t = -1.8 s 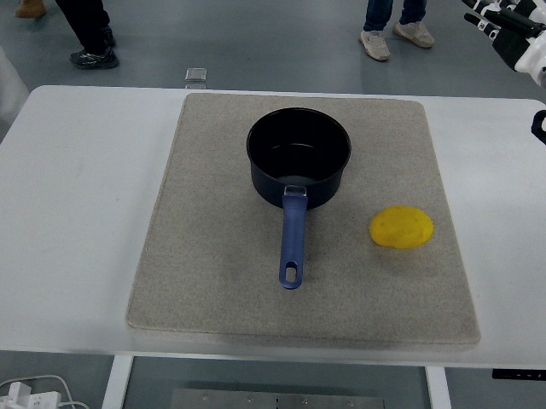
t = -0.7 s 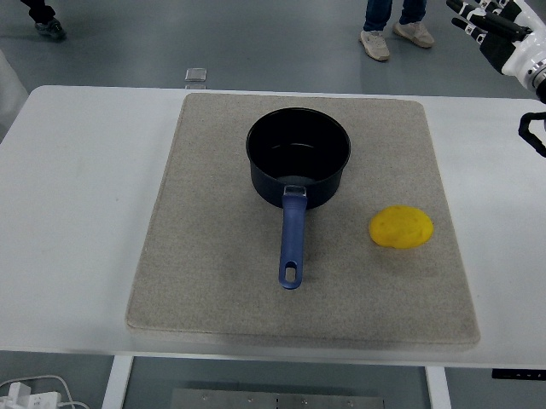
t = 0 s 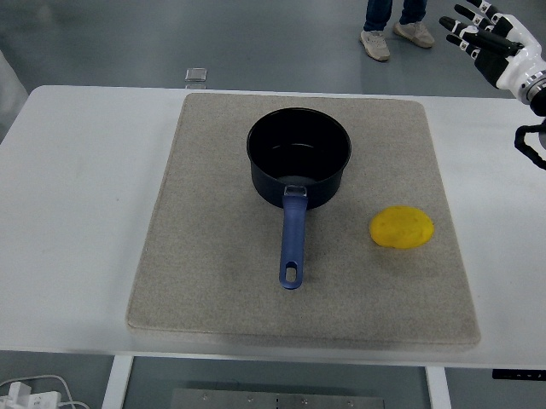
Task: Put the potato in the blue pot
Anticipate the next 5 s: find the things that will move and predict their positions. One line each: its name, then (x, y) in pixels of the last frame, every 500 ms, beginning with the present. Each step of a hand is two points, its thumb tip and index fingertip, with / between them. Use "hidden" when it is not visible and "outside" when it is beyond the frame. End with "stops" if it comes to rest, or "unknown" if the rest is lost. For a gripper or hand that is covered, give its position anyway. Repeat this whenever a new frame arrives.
black and white five-fingered robot hand: (463, 36)/(439, 20) (529, 98)/(493, 74) (494, 170)/(476, 118) (472, 218)/(457, 155) (449, 245)/(432, 181) (426, 252)/(409, 190) (412, 253)/(395, 200) (402, 256)/(385, 209) (401, 254)/(383, 210) (402, 252)/(384, 208) (405, 248)/(387, 204)

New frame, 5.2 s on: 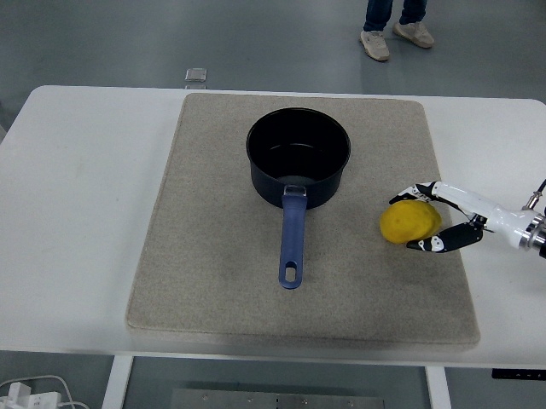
yellow potato: (410, 222) (429, 179) (450, 116) (410, 89) (316, 95) (277, 113) (283, 132) (288, 135) (289, 135) (294, 166) (305, 162)
black and white five-fingered robot hand: (406, 245)/(389, 202) (423, 204)/(406, 159) (443, 145)/(426, 95) (404, 117)/(387, 68) (314, 120)/(293, 76) (276, 135)/(255, 94) (283, 152)/(264, 113) (287, 155)/(271, 114) (289, 156)/(269, 110) (290, 155)/(269, 102) (335, 113)/(324, 54)

